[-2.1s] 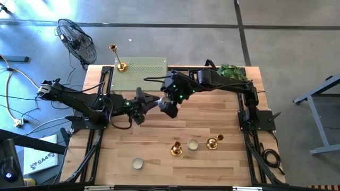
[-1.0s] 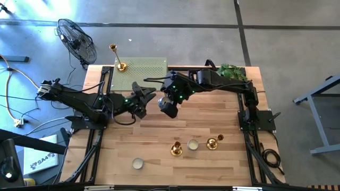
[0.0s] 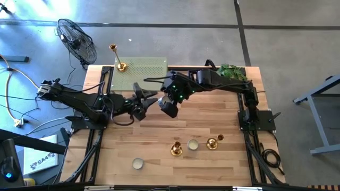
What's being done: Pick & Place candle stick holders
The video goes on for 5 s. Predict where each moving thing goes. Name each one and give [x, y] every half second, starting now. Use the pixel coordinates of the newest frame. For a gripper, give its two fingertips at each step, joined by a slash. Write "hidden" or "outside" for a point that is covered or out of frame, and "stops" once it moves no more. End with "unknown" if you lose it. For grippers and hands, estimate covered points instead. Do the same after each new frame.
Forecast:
robot's left gripper: [158, 93]/[158, 98] [156, 89]/[156, 94] [156, 88]/[156, 93] [154, 85]/[154, 90] [154, 88]/[153, 97] [157, 93]/[155, 102] [159, 99]/[157, 107] [163, 98]/[161, 106] [164, 101]/[161, 108] stops

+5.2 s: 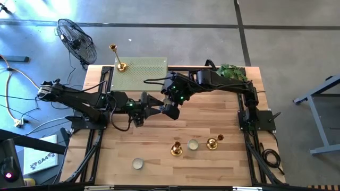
robot's left gripper: [165, 104]/[162, 111] [167, 101]/[163, 109] [167, 101]/[163, 110] [167, 100]/[163, 108] [166, 101]/[164, 105] [165, 105]/[164, 107] [165, 102]/[164, 105] [163, 101]/[162, 104] [161, 101]/[160, 104] [154, 88]/[155, 92] [153, 88]/[153, 91]

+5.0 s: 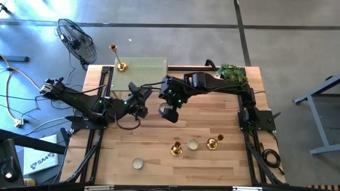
robot's left gripper: [153, 88]/[153, 91] [153, 94]/[154, 97] [154, 96]/[155, 100] [154, 95]/[155, 99] [153, 94]/[154, 98] [153, 92]/[154, 101] [154, 93]/[155, 103] [156, 97]/[156, 107] [160, 106]/[157, 115] [162, 104]/[159, 115] [163, 104]/[160, 115]

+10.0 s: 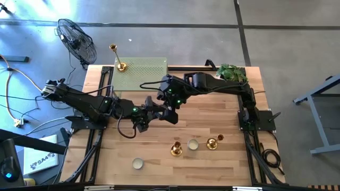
glass votive candle: [163, 111] [163, 108] [163, 106] [162, 103] [162, 101] [162, 101] [162, 100] [161, 99] [158, 92] [154, 77] [154, 69]
robot's left gripper: [167, 111]/[164, 115] [166, 112]/[165, 115] [166, 106]/[164, 109] [165, 100]/[165, 104] [165, 100]/[164, 103] [165, 100]/[164, 104] [165, 100]/[164, 103] [164, 99]/[164, 103] [162, 93]/[162, 97] [156, 74]/[156, 78] [157, 68]/[157, 72]
robot's right gripper: [160, 119]/[162, 109] [160, 118]/[161, 109] [159, 116]/[161, 106] [159, 111]/[161, 100] [160, 111]/[160, 101] [160, 111]/[160, 100] [162, 109]/[162, 98] [168, 109]/[168, 98] [177, 101]/[179, 90] [190, 97]/[193, 84] [192, 101]/[194, 88]

